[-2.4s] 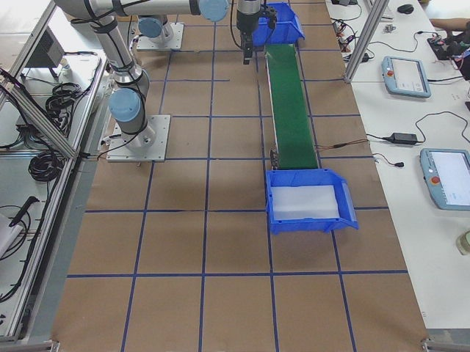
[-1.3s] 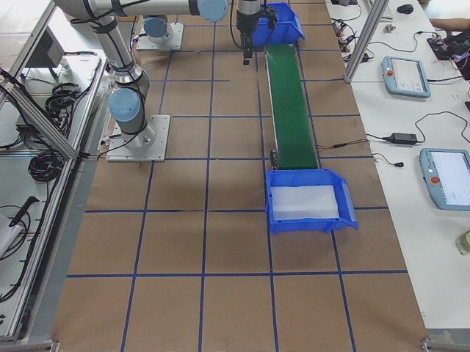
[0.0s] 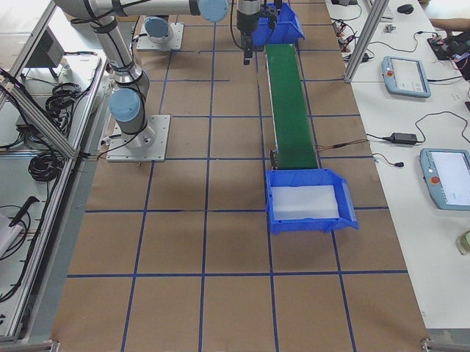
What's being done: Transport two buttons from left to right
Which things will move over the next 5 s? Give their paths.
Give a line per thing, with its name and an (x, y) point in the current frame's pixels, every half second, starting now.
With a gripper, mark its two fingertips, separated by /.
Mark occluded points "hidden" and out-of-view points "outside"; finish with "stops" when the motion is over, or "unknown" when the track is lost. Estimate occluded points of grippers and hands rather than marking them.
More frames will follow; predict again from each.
robot's left gripper: (275, 8)/(277, 17) (275, 15)/(277, 23) (275, 18)/(277, 27) (274, 22)/(276, 31) (274, 25)/(275, 31) (275, 25)/(276, 29) (274, 12)/(274, 15) (273, 6)/(274, 10) (273, 24)/(276, 28) (278, 38)/(281, 42) (283, 39)/(285, 43)

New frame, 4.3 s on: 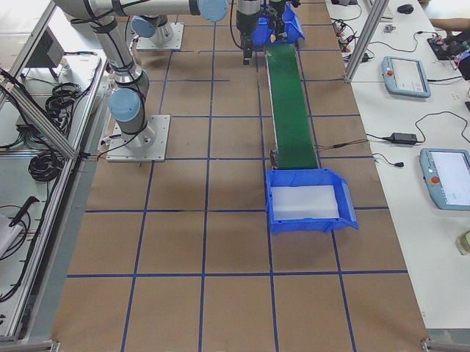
yellow-capped push button: (278, 37) (281, 44) (283, 49) (283, 50) (284, 52) (284, 54) (284, 56) (285, 58) (285, 60) (285, 61) (285, 63)
robot's left gripper: (276, 35)/(279, 39) (281, 39)/(284, 43) (283, 38)/(286, 43) (283, 24)/(287, 34) (284, 4)/(285, 14) (285, 1)/(282, 11) (287, 3)/(280, 12) (279, 2)/(273, 10) (279, 1)/(270, 8) (284, 6)/(271, 9) (286, 13)/(272, 15)

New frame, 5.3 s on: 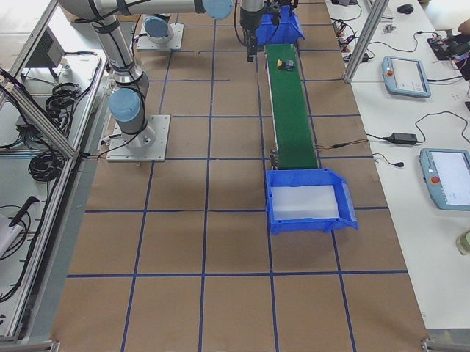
yellow-capped push button: (286, 65) (286, 67) (286, 69) (287, 70) (287, 72) (287, 74) (287, 76) (288, 78) (288, 80) (288, 81) (289, 88)
robot's left gripper: (287, 17)/(273, 18) (291, 25)/(277, 26) (292, 27)/(278, 29) (294, 28)/(279, 30) (295, 30)/(280, 32) (295, 32)/(280, 33) (294, 32)/(280, 34) (294, 33)/(280, 35) (292, 35)/(283, 36) (290, 34)/(286, 34) (292, 28)/(288, 29)
robot's right gripper: (247, 47)/(250, 61) (247, 47)/(250, 61) (247, 47)/(250, 61) (250, 49)/(253, 63) (262, 53)/(264, 67) (275, 57)/(276, 70) (290, 60)/(291, 73) (295, 68)/(296, 80) (293, 72)/(294, 84) (290, 80)/(291, 88) (295, 84)/(296, 90)

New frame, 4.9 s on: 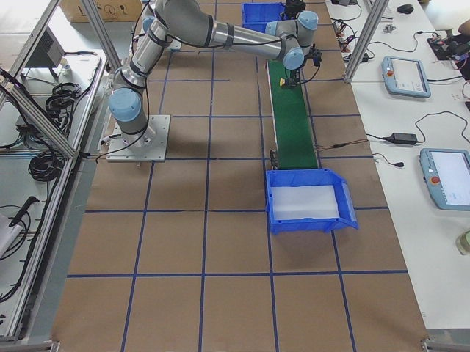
yellow-capped push button: (289, 83) (291, 102) (294, 120) (294, 140) (291, 160) (287, 180) (287, 189) (288, 196) (289, 200) stops
robot's left gripper: (291, 29)/(287, 30) (293, 28)/(286, 29) (294, 31)/(281, 32) (294, 32)/(279, 33) (292, 33)/(277, 34) (291, 35)/(276, 35) (290, 35)/(276, 36) (289, 36)/(278, 37) (291, 32)/(279, 33) (292, 20)/(279, 22) (293, 10)/(280, 12)
robot's right gripper: (292, 83)/(293, 88) (303, 92)/(305, 98) (305, 107)/(308, 114) (297, 138)/(301, 146) (290, 163)/(293, 172) (289, 181)/(292, 190) (289, 190)/(291, 199) (290, 196)/(292, 205) stops

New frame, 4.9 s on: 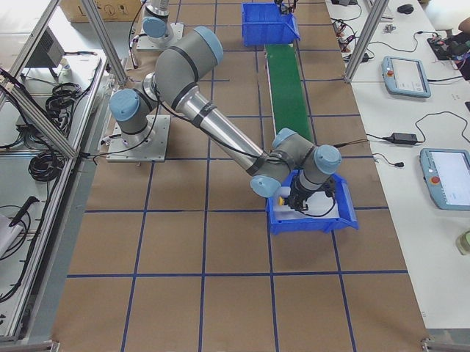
red-capped push button: (286, 10) (288, 13) (287, 36) (287, 50) hidden hidden hidden hidden (289, 60) (289, 62) (289, 64)
robot's left gripper: (292, 11)/(280, 13) (296, 18)/(283, 21) (295, 42)/(282, 45) (295, 41)/(279, 44) (293, 18)/(278, 22) (288, 4)/(275, 7) (282, 8)/(271, 11) stops
robot's right gripper: (291, 199)/(293, 208) (292, 198)/(294, 207) (292, 196)/(294, 208) (295, 192)/(298, 205) (298, 174)/(302, 188) (304, 137)/(313, 156) (308, 103)/(317, 120) (306, 75)/(314, 91) (300, 61)/(307, 76) (291, 54)/(297, 68) (286, 50)/(292, 64)

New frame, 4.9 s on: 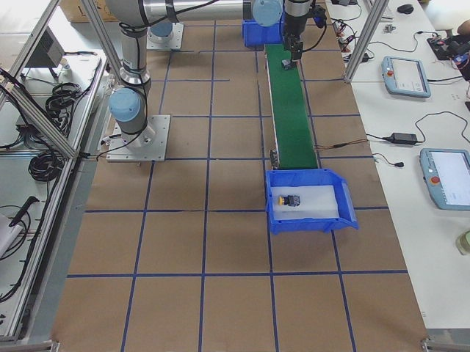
red-capped push button: (289, 64) (290, 66) (290, 68) (290, 69) (291, 71) (291, 73) (291, 75) (291, 77) (293, 79) (299, 81) (304, 84)
robot's left gripper: (280, 9)/(269, 12) (284, 8)/(272, 12) outside/(270, 2) outside outside outside outside outside outside stops
robot's right gripper: (287, 51)/(293, 66) (284, 48)/(291, 63) (281, 49)/(288, 63) (280, 53)/(288, 66) (280, 57)/(288, 69) (282, 62)/(291, 74) (284, 68)/(292, 79) (283, 69)/(292, 80) (283, 72)/(291, 82) (285, 76)/(290, 83) (296, 79)/(299, 85)

